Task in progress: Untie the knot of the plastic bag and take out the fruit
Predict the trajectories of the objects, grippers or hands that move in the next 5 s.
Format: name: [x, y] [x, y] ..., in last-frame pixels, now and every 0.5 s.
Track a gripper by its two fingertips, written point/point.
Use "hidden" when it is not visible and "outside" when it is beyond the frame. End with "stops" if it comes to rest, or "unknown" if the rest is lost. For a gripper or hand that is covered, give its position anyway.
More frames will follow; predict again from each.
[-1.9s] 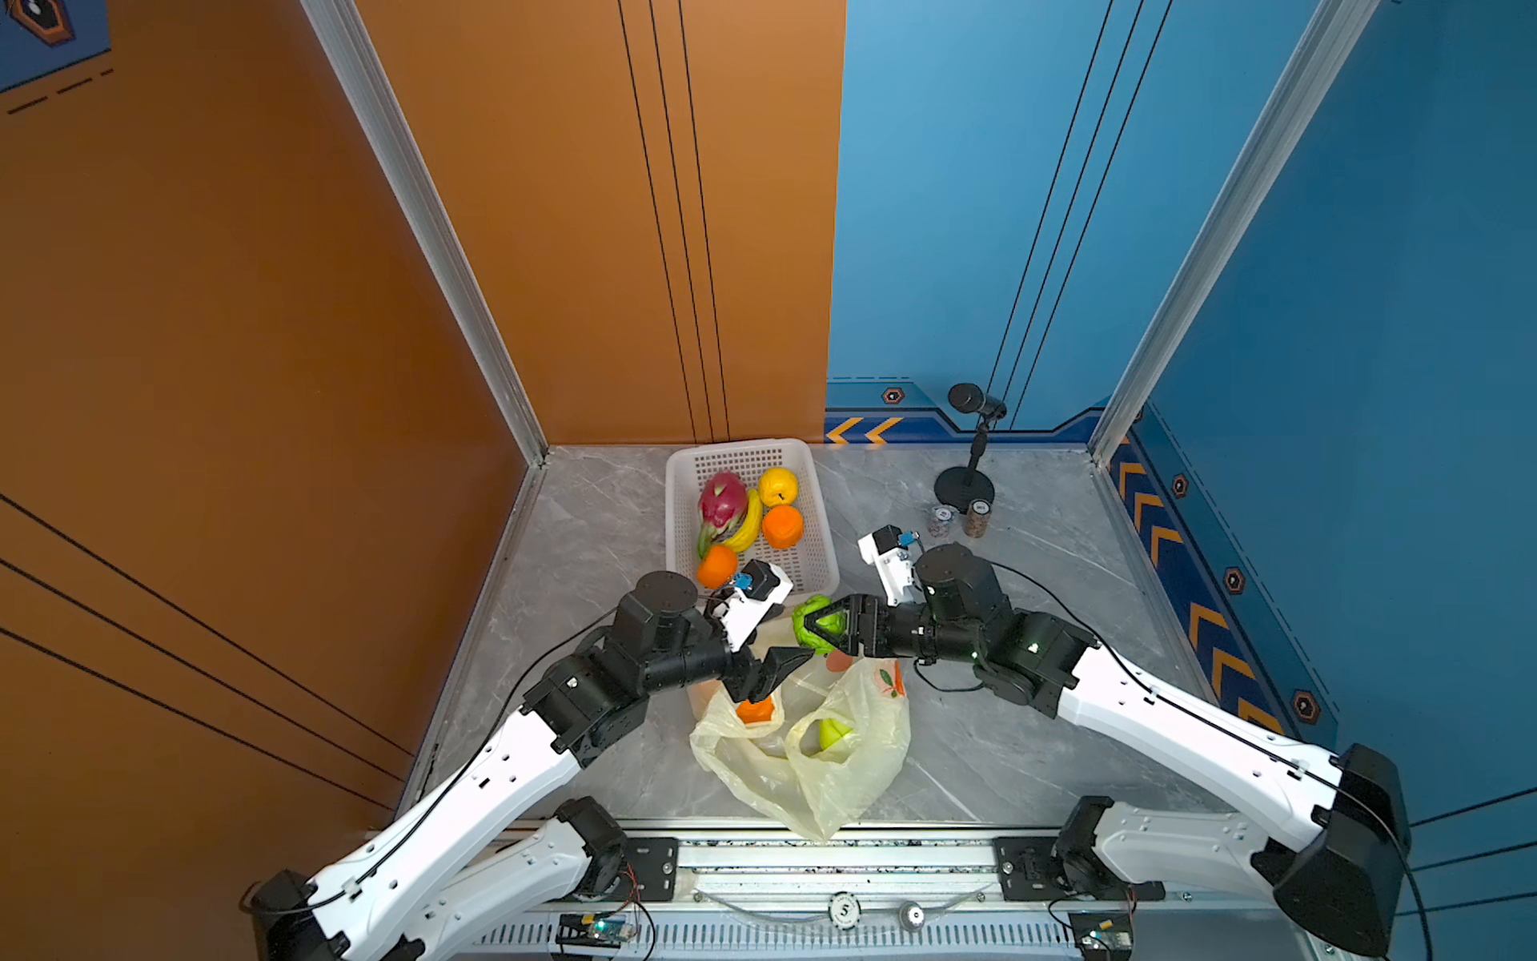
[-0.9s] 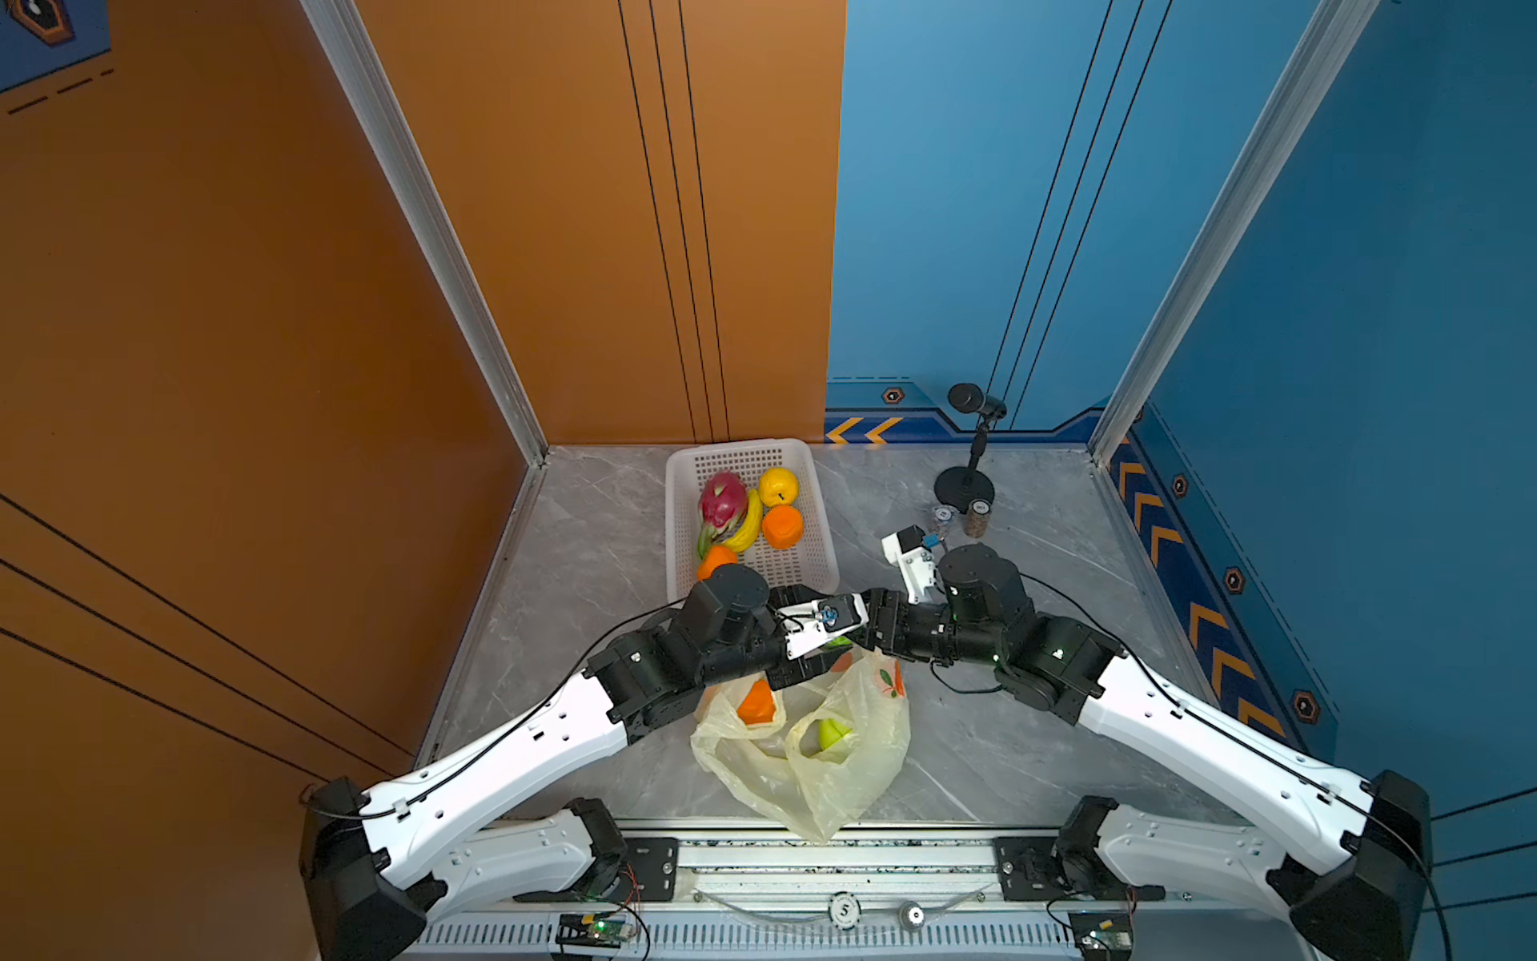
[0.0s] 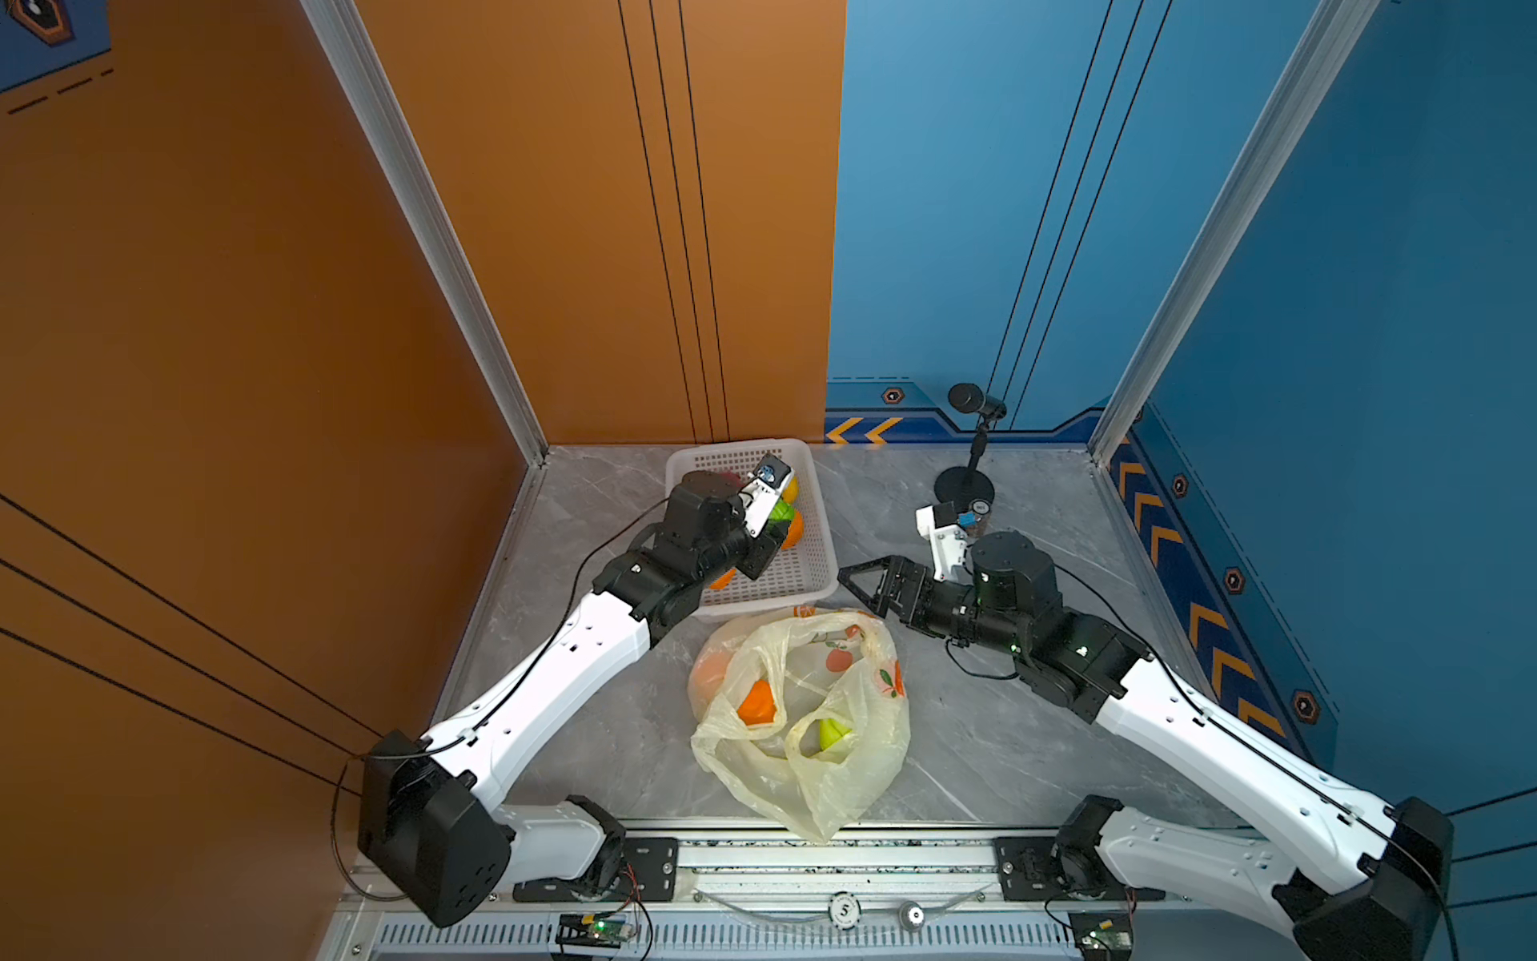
green apple: [773, 517] [752, 514] [752, 547] [757, 571] [768, 577] stops
robot's left gripper: [756, 500]/[786, 523] [740, 496]/[771, 507] [746, 537]/[773, 549] [742, 547]/[779, 564] [733, 513]/[778, 531] [708, 549]/[762, 563] [707, 662]/[757, 672] [724, 685]/[742, 689] [714, 667]/[718, 667] [700, 665]/[704, 665] [687, 670]/[694, 669]
robot's right gripper: [841, 575]/[876, 592] [840, 584]/[879, 601] [829, 584]/[872, 601] [832, 585]/[876, 603] [838, 583]/[881, 599] [825, 603]/[869, 611] [807, 635]/[839, 633] [798, 641]/[828, 634] [765, 690]/[793, 665] [753, 718]/[788, 680] [738, 719]/[773, 676]

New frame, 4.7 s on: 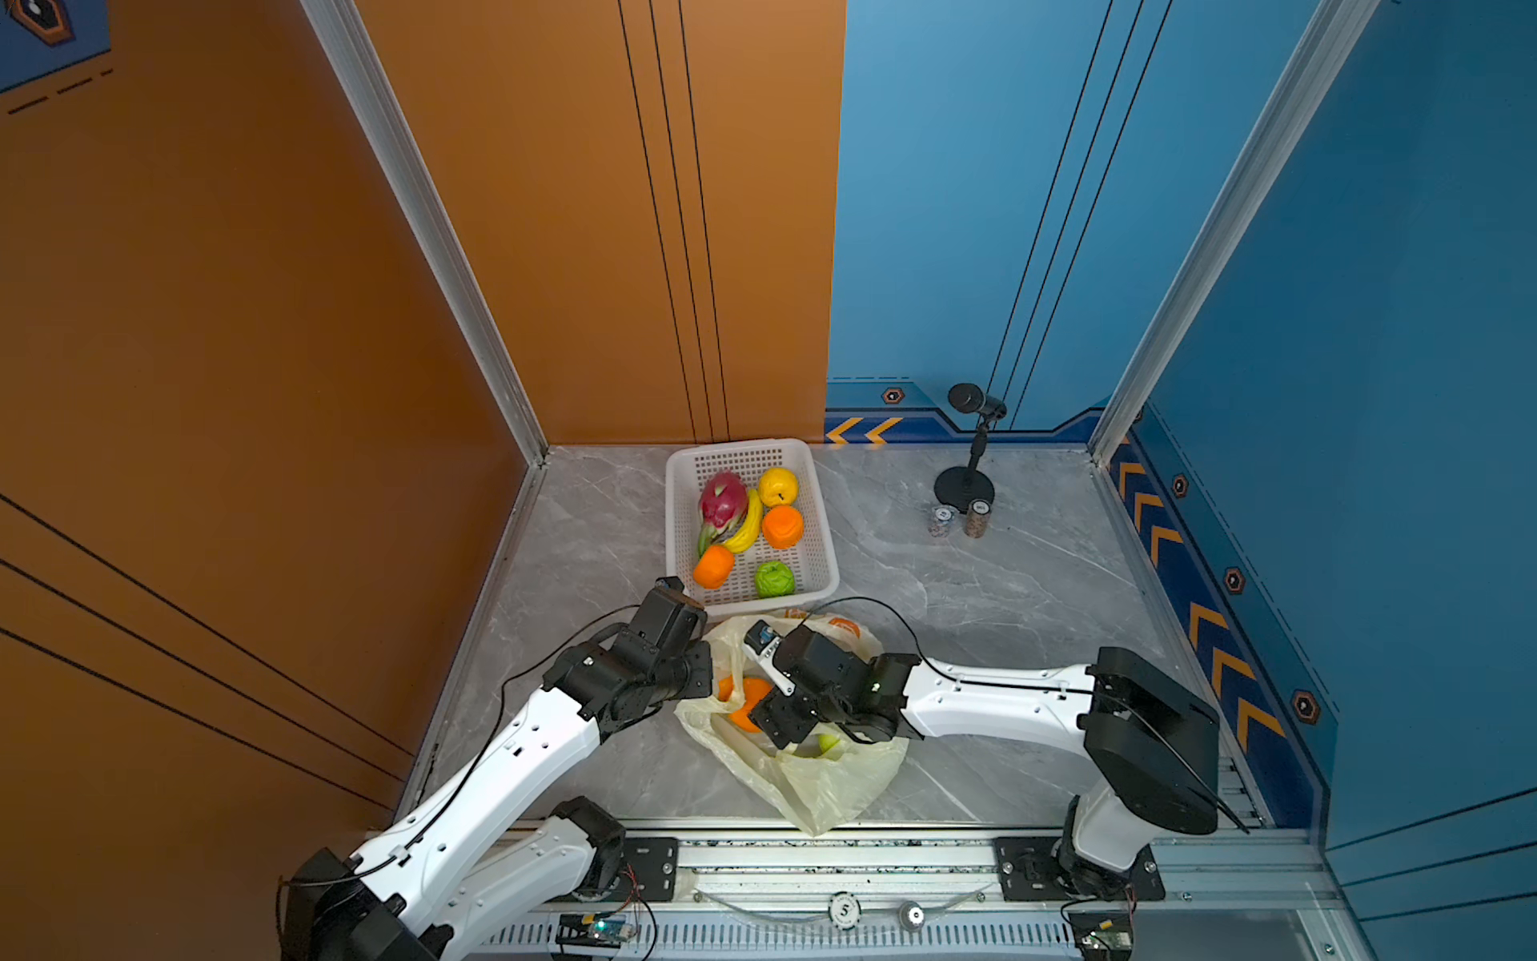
orange: [754, 706] [751, 709] [750, 710] [756, 699] [780, 670] [818, 627] [833, 602] [824, 591] [820, 587] [802, 564] [759, 521]
robot's left gripper: [693, 666]/[698, 666] [686, 670]/[693, 669] [685, 670]/[692, 669] [687, 668]/[694, 668] [687, 669]/[696, 668] [685, 659]/[711, 660] [735, 611]/[773, 630] [790, 569]/[830, 624] [820, 568]/[843, 610] [784, 537]/[814, 566] [741, 513]/[774, 526]
robot's right gripper: [751, 718]/[786, 678] [730, 718]/[762, 677] [739, 714]/[762, 684] [740, 699]/[762, 671] [766, 675]/[790, 651] [814, 621]/[839, 610] [825, 590]/[846, 590] [820, 577]/[836, 582] [820, 576]/[835, 582] [825, 564]/[852, 573] [843, 562]/[875, 570]

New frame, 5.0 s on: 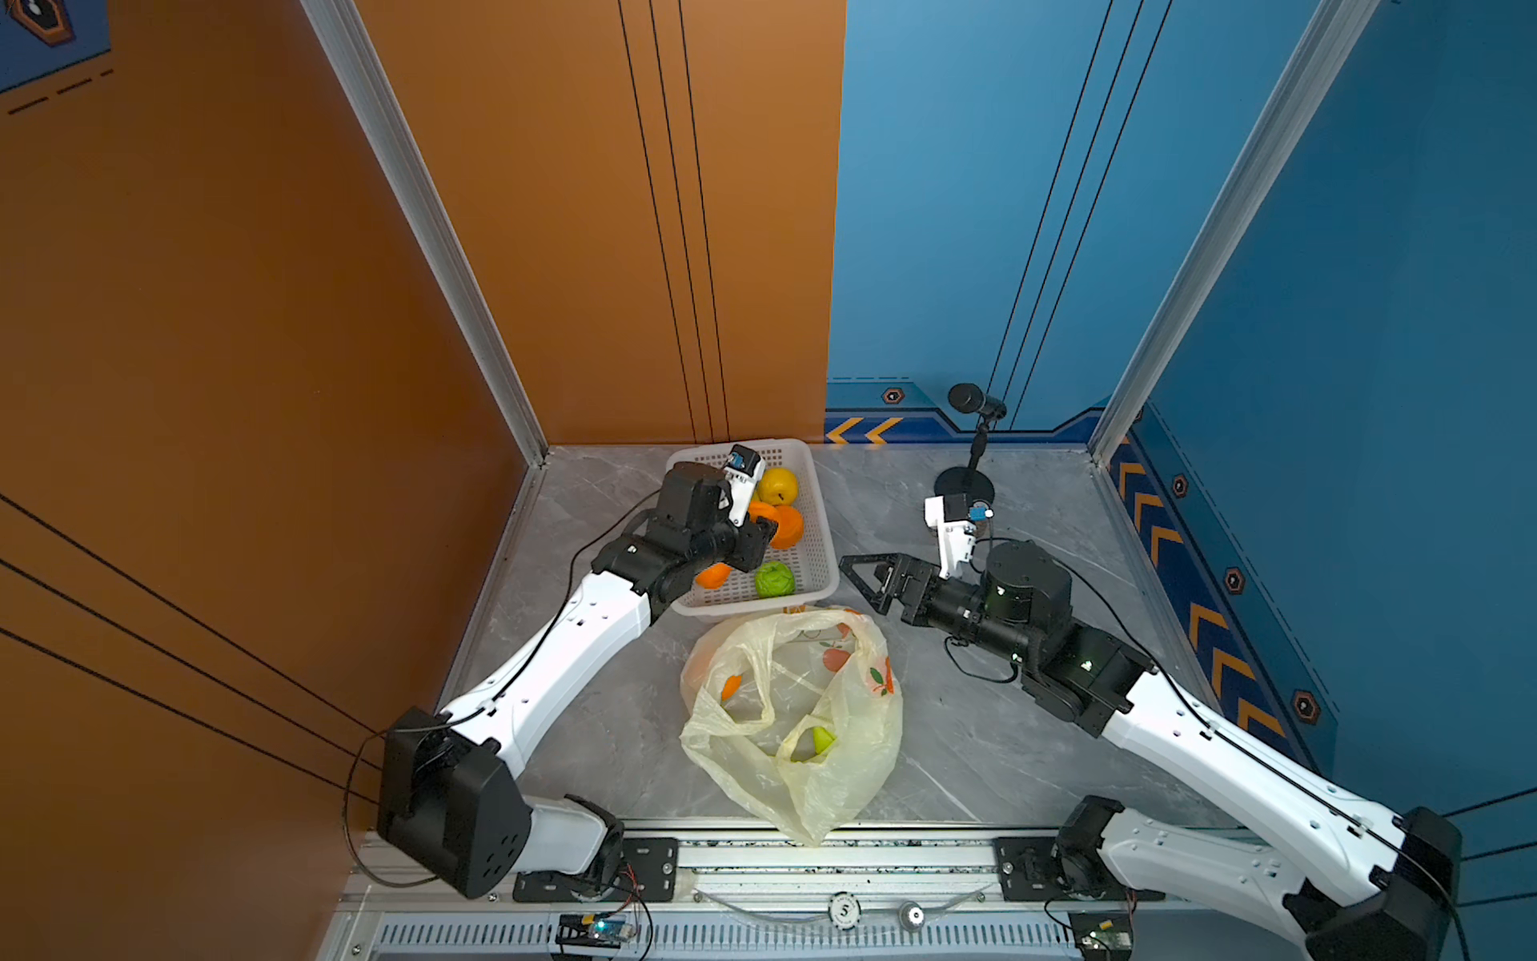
orange: [759, 521] [747, 536] [753, 552] stops
robot's left gripper: [741, 513]/[774, 526] [732, 529]/[764, 538] [738, 542]/[767, 550] [730, 546]/[772, 556] [719, 515]/[767, 524] [710, 560]/[761, 571] [707, 667]/[754, 676] [725, 667]/[726, 667] [721, 642]/[722, 643] [679, 661]/[682, 661] [671, 670]/[673, 670]
robot's right gripper: [843, 562]/[875, 570] [847, 566]/[880, 575] [858, 569]/[892, 578] [863, 570]/[897, 579] [870, 577]/[903, 586] [827, 621]/[864, 620] [789, 681]/[826, 660] [768, 717]/[800, 683] [735, 716]/[767, 681] [698, 702]/[737, 669] [686, 692]/[714, 670]

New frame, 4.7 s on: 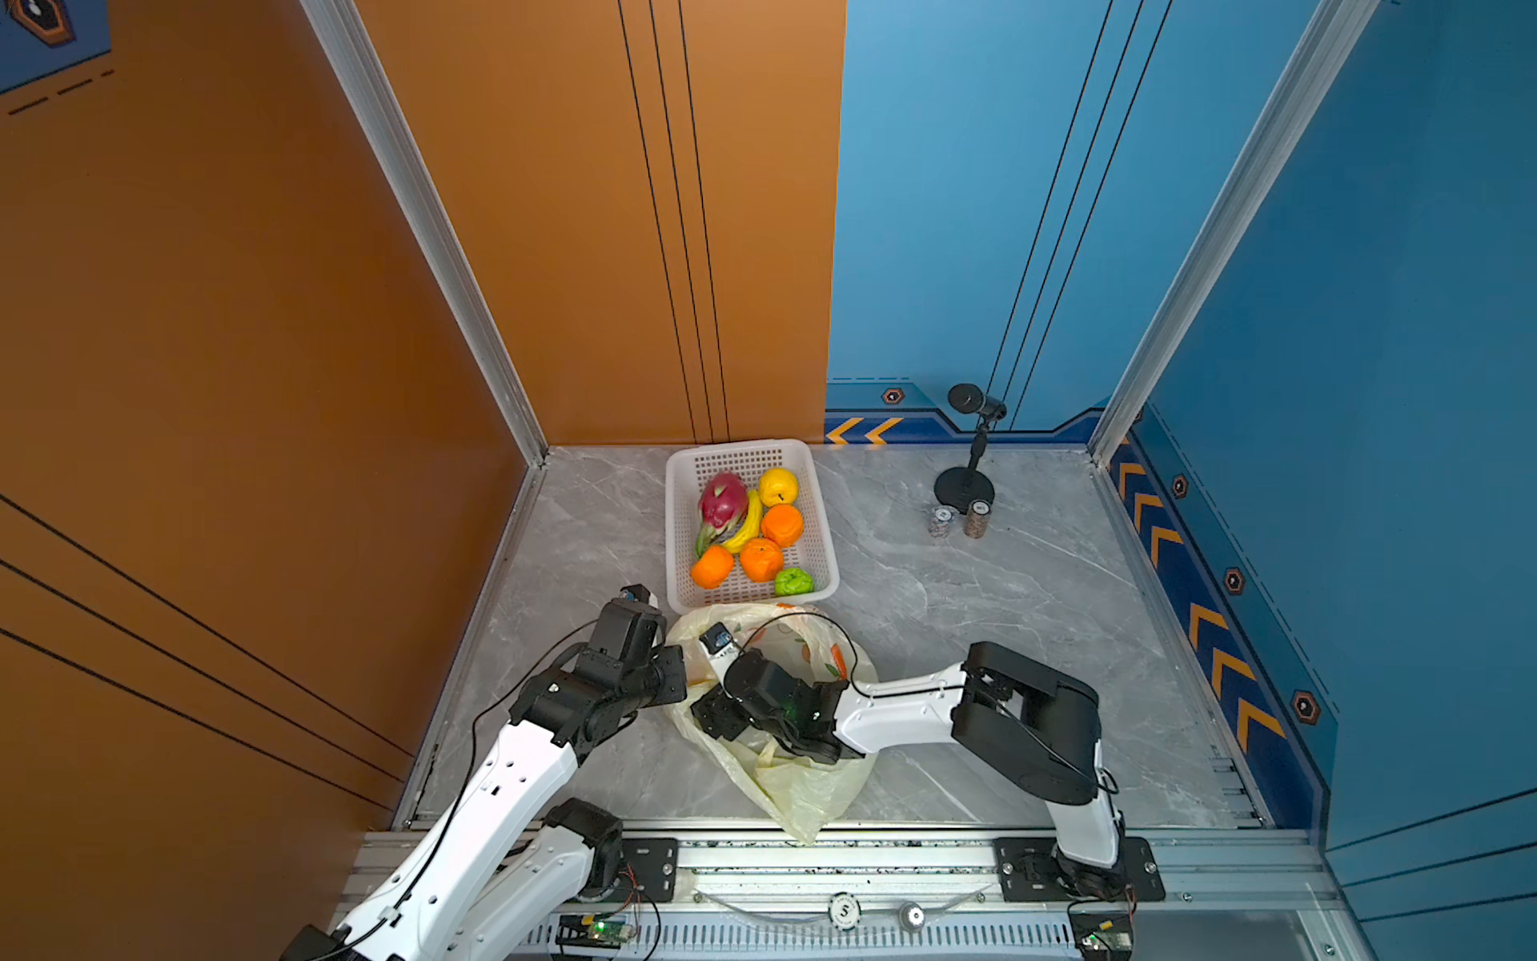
pale yellow plastic bag: [776, 714] [777, 712] [782, 711] [802, 713] stops
orange: hidden hidden hidden [749, 685] [758, 690] [766, 697] [772, 698] [777, 699] [783, 697] [789, 691] [786, 669]
robot's left gripper: [672, 668]/[674, 667] [672, 670]/[674, 669] [628, 653]/[672, 637] [666, 672]/[702, 655] [708, 676]/[710, 675] [709, 681]/[710, 680] [714, 683]/[715, 683] [700, 682]/[701, 682] [683, 682]/[684, 682] [669, 673]/[698, 664] [664, 632]/[715, 626]
robot's right gripper: [687, 699]/[728, 665] [685, 692]/[711, 671] [710, 699]/[735, 678] [740, 705]/[765, 685] [741, 705]/[772, 680] [754, 709]/[786, 681] [737, 705]/[759, 684] [760, 708]/[782, 688] [784, 706]/[807, 686] [786, 706]/[807, 686] [777, 692]/[798, 673]

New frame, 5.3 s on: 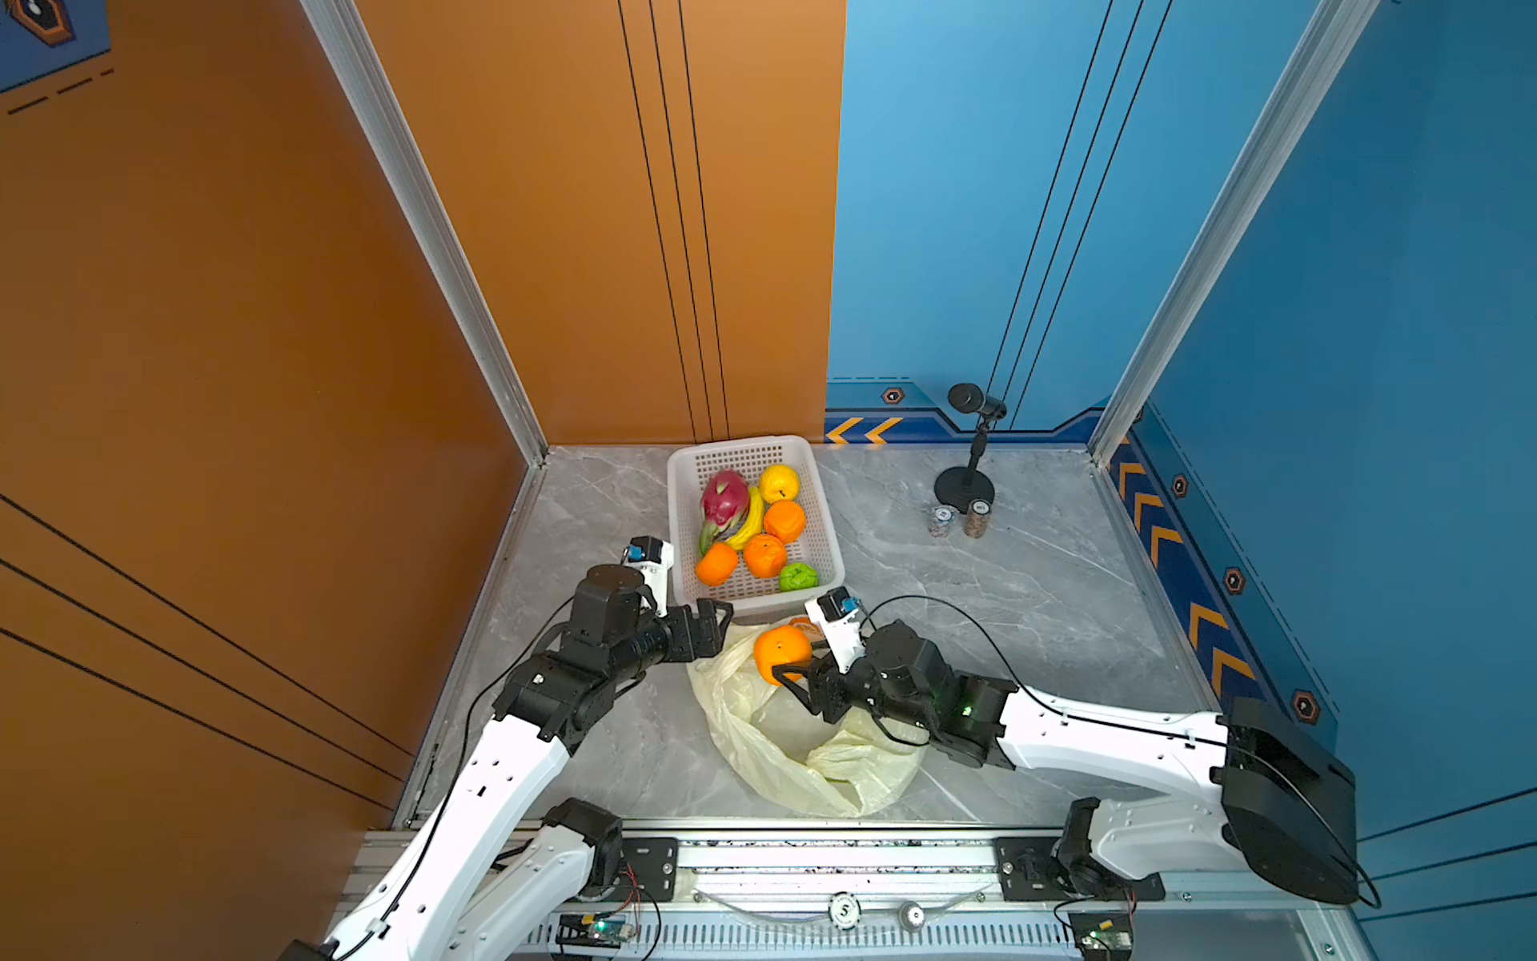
orange: [783, 653] [781, 612] [779, 594] [766, 561] [769, 553] [781, 557] [789, 550] [782, 569] stops
robot's left gripper: [678, 613]/[732, 611] [748, 597]/[789, 594] [769, 582]/[786, 580] [752, 542]/[773, 539] [748, 537]/[771, 536] [772, 547]/[794, 547] [789, 536]/[810, 536] [779, 548]/[808, 549] [766, 549]/[805, 551] [761, 539]/[804, 546] [803, 650]/[844, 675]
robot's right gripper: [777, 669]/[798, 652] [772, 625]/[793, 610] [763, 618]/[794, 596] [785, 610]/[826, 583] [806, 612]/[854, 587] [808, 623]/[857, 597] [818, 621]/[868, 595] [821, 618]/[871, 593] [816, 629]/[870, 604] [825, 685]/[872, 659] [912, 723]/[960, 712]

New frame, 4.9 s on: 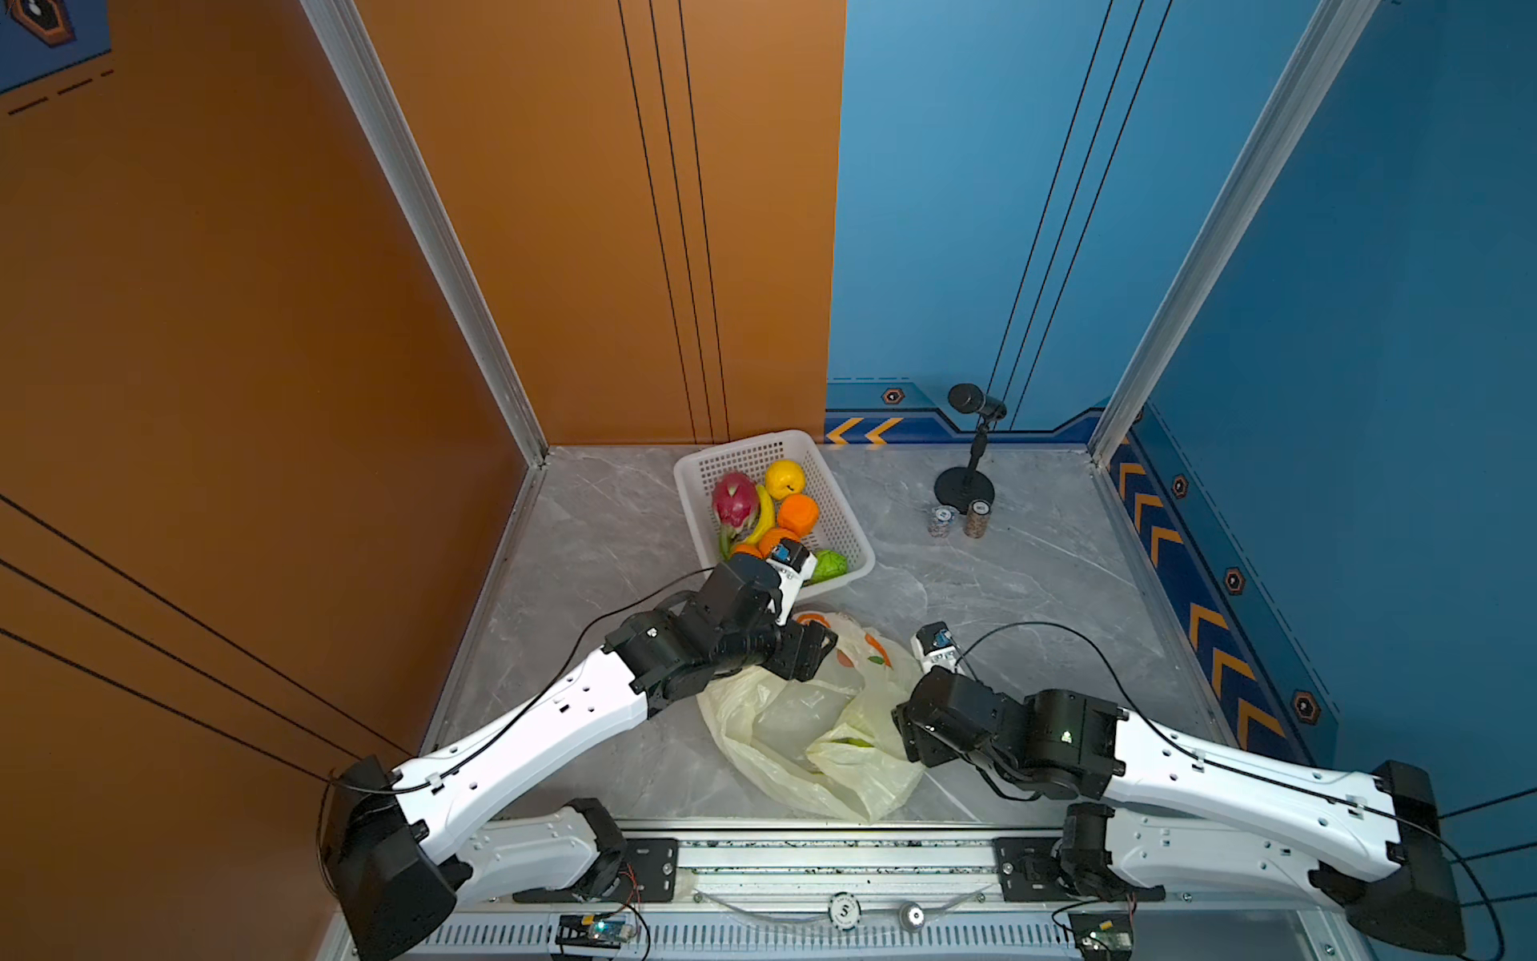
pale yellow plastic bag: [812, 716] [843, 721] [849, 718] [843, 716] [847, 716] stops
robot's left gripper: [793, 620]/[836, 641] [824, 736]/[859, 771] [833, 716]/[870, 752] [825, 687]/[863, 716] [844, 693]/[882, 723] [867, 688]/[908, 721] [877, 687]/[919, 720] [887, 685]/[917, 709] [872, 687]/[907, 715] stops
robot's right gripper: [895, 716]/[942, 701] [942, 731]/[991, 729] [958, 733]/[1009, 742] [925, 695]/[982, 707] [943, 702]/[981, 711] [952, 719]/[971, 724] [949, 716]/[968, 721] [950, 710]/[969, 716] stops

